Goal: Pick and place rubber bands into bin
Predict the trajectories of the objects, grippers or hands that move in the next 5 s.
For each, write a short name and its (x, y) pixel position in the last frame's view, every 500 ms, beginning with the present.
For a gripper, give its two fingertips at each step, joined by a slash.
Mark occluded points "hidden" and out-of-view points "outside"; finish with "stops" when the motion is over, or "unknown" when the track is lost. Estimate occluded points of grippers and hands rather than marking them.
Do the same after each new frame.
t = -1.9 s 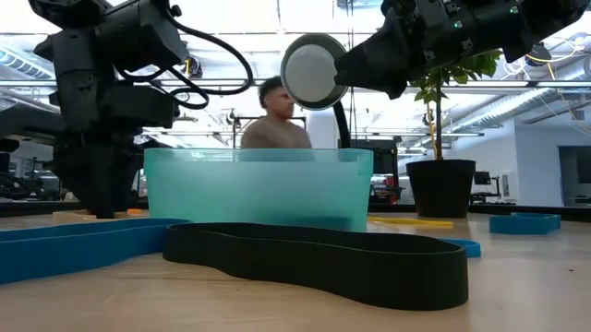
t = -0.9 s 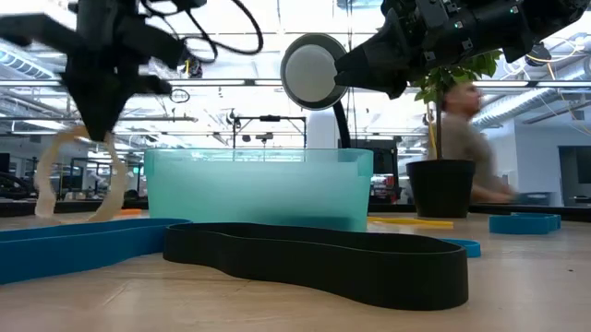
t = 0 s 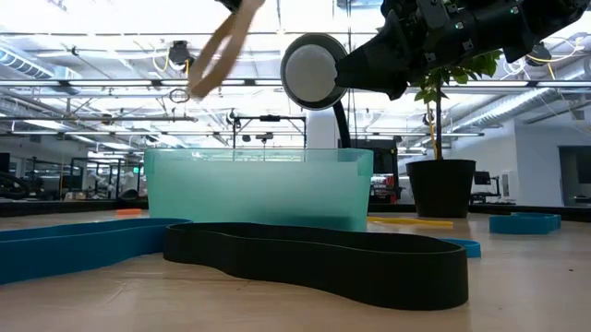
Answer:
tan rubber band: (225, 43) (272, 89) (279, 147) (275, 172) hidden hidden hidden hidden hidden hidden hidden
robot's left gripper: (253, 11)/(252, 10) (287, 52)/(287, 52) (273, 128)/(273, 127) (259, 153)/(259, 153) (260, 154)/(258, 151) (261, 120)/(259, 110) (258, 91)/(256, 78) (256, 96)/(253, 83) stops
robot's right gripper: (336, 68)/(335, 81) (338, 75)/(337, 87) (340, 80)/(339, 91) (340, 80)/(339, 91) (339, 78)/(340, 93) (333, 66)/(335, 84) (365, 131)/(367, 135) (403, 179)/(404, 177) (405, 203)/(407, 200) (403, 226)/(403, 222) (406, 227)/(405, 223)

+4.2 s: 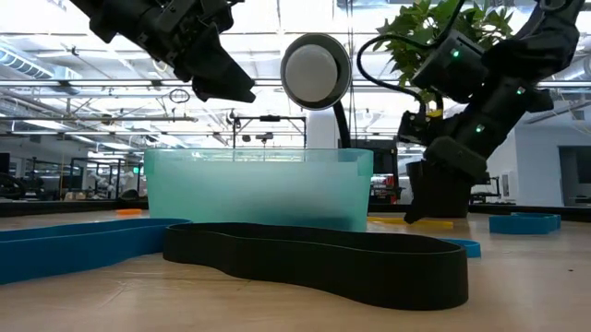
yellow rubber band: (408, 221) (408, 221) (408, 221) (398, 189) (382, 134) (366, 79) (323, 53) (307, 139) hidden hidden hidden
robot's left gripper: (255, 97)/(252, 84) (254, 99)/(251, 85) (253, 100)/(251, 86) (253, 100)/(251, 86) (238, 102)/(233, 82) (204, 109)/(199, 86) (182, 126)/(177, 106) (176, 131)/(172, 111) (177, 131)/(173, 111) (174, 128)/(162, 109) (115, 136)/(98, 122)
robot's right gripper: (403, 219)/(404, 217) (404, 226)/(403, 222) (416, 234)/(414, 229) (425, 237)/(424, 237) (399, 203)/(399, 203) (354, 62)/(354, 62) (313, 30)/(313, 30) (296, 136)/(296, 136) (296, 167)/(297, 167) (294, 165)/(296, 165) (299, 72)/(302, 80)

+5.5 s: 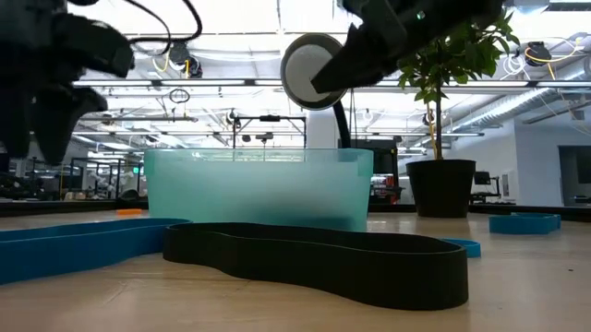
red rubber band: hidden hidden hidden hidden (18, 193) (95, 112) (173, 31) hidden hidden hidden hidden
robot's left gripper: (53, 166)/(17, 158) (1, 209)/outside outside outside outside (53, 78)/(53, 77) outside (245, 64)/(245, 64) (257, 164)/(257, 164) (260, 169)/(260, 167) (261, 169)/(260, 165)
robot's right gripper: (313, 84)/(317, 89) (319, 97)/(322, 100) (318, 96)/(322, 99) (318, 95)/(321, 99) (318, 95)/(321, 99) (318, 95)/(321, 99) (318, 95)/(321, 99) (318, 95)/(322, 101) (321, 100)/(327, 108) (328, 90)/(329, 109) (346, 72)/(339, 94)

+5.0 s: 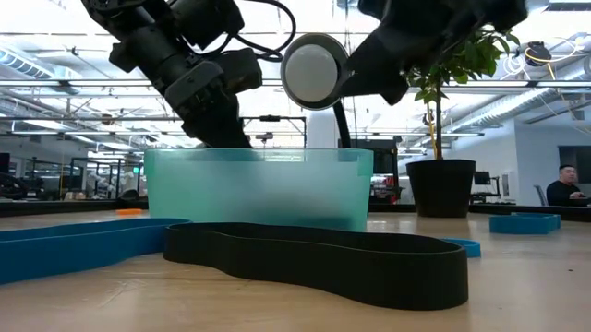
wide blue rubber band: (525, 223) (525, 223) (525, 223) (521, 220) (511, 211) (484, 192) (401, 116) (344, 71) (309, 122) hidden hidden
robot's left gripper: (261, 169)/(260, 165) (263, 170)/(262, 166) (265, 170)/(267, 167) (265, 169)/(268, 166) (266, 168)/(268, 166) (269, 150)/(273, 144) (264, 67)/(264, 50) (248, 28)/(242, 4) (242, 24)/outside (233, 35)/(224, 10) (218, 36)/(205, 8)
robot's right gripper: (346, 72)/(339, 94) (457, 126)/(446, 135) (511, 201)/(493, 199) (522, 236)/(507, 232) (521, 249)/(519, 248) (452, 174)/(452, 174) (359, 44)/(359, 44) (326, 1)/(326, 1) (283, 70)/(283, 70) (280, 151)/(281, 151) (278, 146)/(282, 150)

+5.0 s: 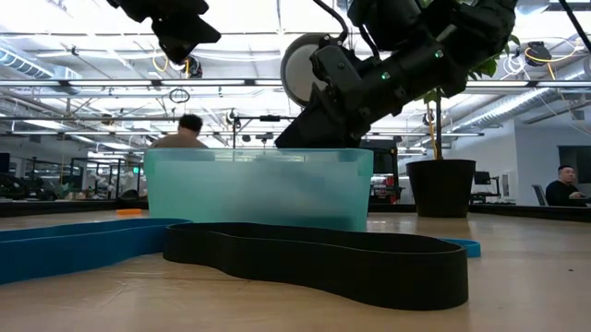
wide blue rubber band: (81, 247) (81, 247) (81, 247) (81, 247) (63, 253) (65, 252) (66, 252) (70, 227) (76, 184) (139, 88) (199, 27)
robot's left gripper: (218, 36)/(205, 8) (168, 57)/(153, 25) (75, 112)/(55, 87) (63, 182)/(53, 171) (11, 241)/(11, 243) (97, 233)/(109, 228) (77, 238)/(88, 234) (82, 236)/(83, 236) (51, 114)/(51, 114) outside outside
robot's right gripper: (278, 146)/(282, 150) (280, 123)/(285, 130) (292, 120)/(296, 125) (297, 129)/(300, 132) (298, 129)/(300, 132) (298, 130)/(299, 131) (301, 134)/(302, 135) (301, 134)/(302, 135) (301, 133)/(302, 135) (299, 122)/(301, 125) (302, 80)/(303, 87)

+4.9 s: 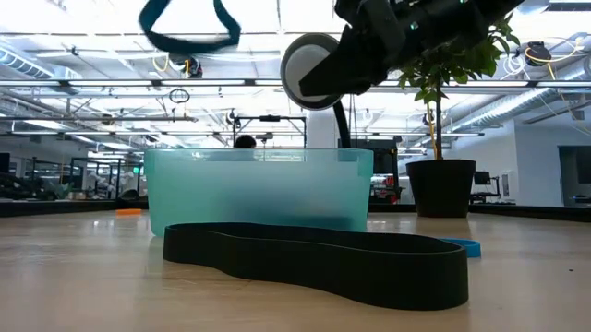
wide blue rubber band: (190, 11) (233, 93) (259, 158) hidden hidden hidden hidden hidden hidden hidden hidden
robot's left gripper: outside (244, 51)/(243, 50) (255, 143)/(255, 142) (262, 167)/(261, 166) (262, 157)/(261, 156) (270, 117)/(268, 115) (268, 118)/(266, 116) (265, 119)/(263, 118) (265, 119)/(263, 118) (265, 119)/(264, 117) (264, 114)/(263, 112)
robot's right gripper: (301, 87)/(302, 92) (312, 70)/(313, 79) (336, 82)/(334, 92) (348, 83)/(346, 96) (349, 84)/(345, 94) (374, 62)/(368, 67) (403, 131)/(395, 134) (421, 253)/(409, 243) (421, 263)/(410, 256) (428, 271)/(415, 260) (422, 266)/(421, 266)

